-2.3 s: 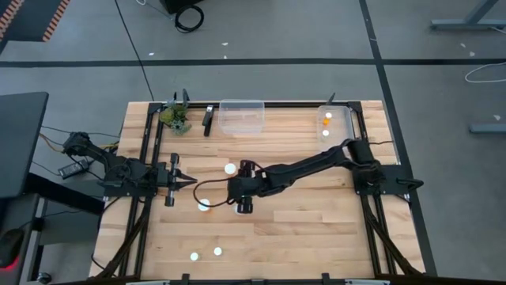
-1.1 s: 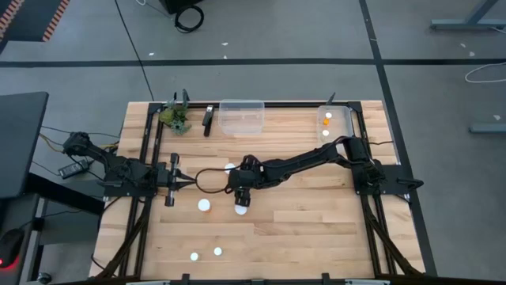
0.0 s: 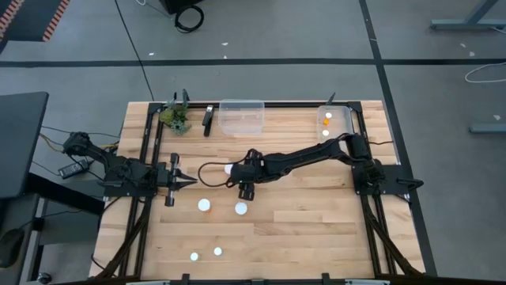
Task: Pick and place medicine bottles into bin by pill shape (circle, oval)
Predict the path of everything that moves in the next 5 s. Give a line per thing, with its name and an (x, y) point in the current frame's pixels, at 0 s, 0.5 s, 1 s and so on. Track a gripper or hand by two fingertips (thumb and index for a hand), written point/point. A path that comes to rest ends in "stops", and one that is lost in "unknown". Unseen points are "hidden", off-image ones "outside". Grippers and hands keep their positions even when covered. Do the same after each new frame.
orange pill bottle with white cap: hidden hidden hidden (242, 131) (239, 119) (234, 116) (229, 112) (230, 110) (238, 110) (244, 111) (247, 111)
hand on the right: outside outside outside outside outside outside outside (251, 272)/(260, 263) (258, 268)/(266, 258) (263, 264)/(273, 256) (265, 264)/(276, 256)
robot's right gripper: (240, 181)/(243, 170) (241, 163)/(244, 151) (242, 150)/(246, 138) (236, 135)/(240, 124) (243, 112)/(247, 103) (236, 115)/(240, 105) (225, 108)/(229, 97) (227, 110)/(231, 100) (236, 114)/(240, 105) (242, 115)/(247, 106) (245, 114)/(251, 104)

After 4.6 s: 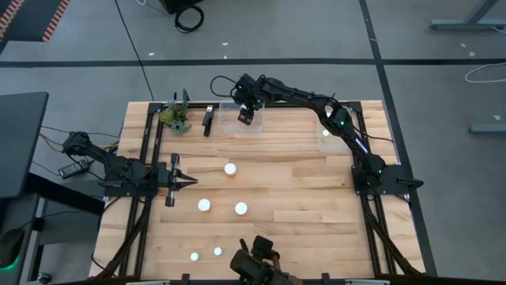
hand on the right: (264, 264)/(274, 256) (265, 264)/(276, 256) (259, 271)/(270, 262) outside outside outside outside outside outside outside (253, 283)/(262, 276)
robot's right gripper: (244, 114)/(248, 105) (245, 115)/(250, 104) (244, 115)/(248, 103) (234, 119)/(237, 106) (223, 145)/(225, 132) (224, 174)/(221, 160) (228, 179)/(224, 166) (233, 180)/(230, 168) (233, 174)/(231, 165) (232, 154)/(231, 144) (233, 133)/(234, 123)

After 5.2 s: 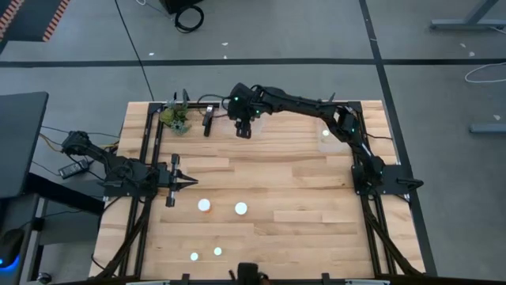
hand on the right: (253, 283)/(262, 276) (262, 279)/(271, 272) (272, 276)/(281, 269) (274, 276)/(281, 270) (274, 276)/(281, 270) (272, 276)/(281, 270) (268, 278)/(280, 270) outside outside outside outside
robot's right gripper: (236, 126)/(237, 116) (245, 121)/(248, 112) (253, 124)/(256, 115) (251, 127)/(254, 118) (251, 128)/(254, 119) (249, 128)/(252, 118) (249, 125)/(253, 115) (238, 143)/(240, 131) (232, 176)/(231, 164) (235, 206)/(231, 193) (234, 215)/(230, 202)

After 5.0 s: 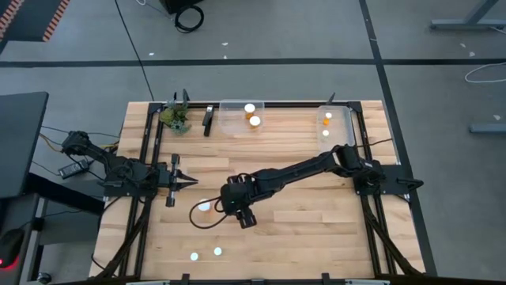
orange pill bottle with white cap: hidden hidden hidden hidden hidden hidden hidden hidden (227, 112) (231, 113) (238, 117)
hand on the right: outside outside outside outside outside outside outside outside (248, 266)/(255, 260) (253, 265)/(260, 259) (259, 267)/(266, 262)
robot's right gripper: (234, 215)/(230, 202) (239, 218)/(236, 206) (243, 217)/(240, 205) (241, 206)/(238, 195) (230, 177)/(228, 165) (221, 148)/(220, 136) (220, 121)/(220, 110) (223, 112)/(225, 102) (226, 116)/(228, 106) (230, 116)/(232, 107) (237, 121)/(239, 113)

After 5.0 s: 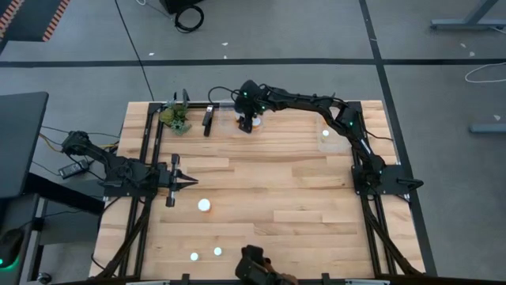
orange pill bottle with white cap: (238, 117) (238, 122) (231, 120) (232, 123) (232, 123) (230, 123) hidden (229, 123) stops
hand on the right: (259, 268)/(266, 262) (256, 271)/(263, 266) (249, 269)/(256, 264) (251, 270)/(258, 265) (250, 271)/(258, 265) (246, 274)/(254, 267) outside outside outside outside outside
robot's right gripper: (237, 122)/(240, 114) (237, 127)/(239, 118) (230, 123)/(231, 113) (230, 127)/(231, 117) (230, 127)/(231, 117) (229, 124)/(231, 113) (221, 142)/(221, 130) (227, 158)/(225, 145) (241, 161)/(241, 147) (266, 185)/(266, 171) (277, 196)/(277, 182)

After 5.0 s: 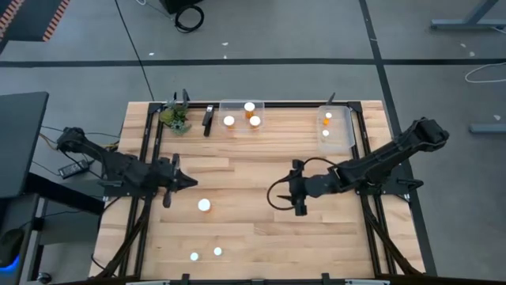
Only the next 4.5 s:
orange pill bottle with white cap: (205, 206) (205, 206) (205, 206) hidden hidden hidden (233, 140) (237, 104) (243, 94) (240, 98)
hand on the left: outside outside outside outside outside outside outside (208, 278)/(200, 270) (217, 265)/(210, 256) (219, 260)/(212, 252)
robot's left gripper: (198, 182)/(198, 184) (192, 189)/(192, 198) (195, 193)/(195, 210) (204, 198)/(205, 215) (207, 198)/(208, 209) (221, 183)/(221, 195) (232, 139)/(233, 150) (235, 96)/(238, 107) (240, 86)/(243, 96) (240, 92)/(242, 102)

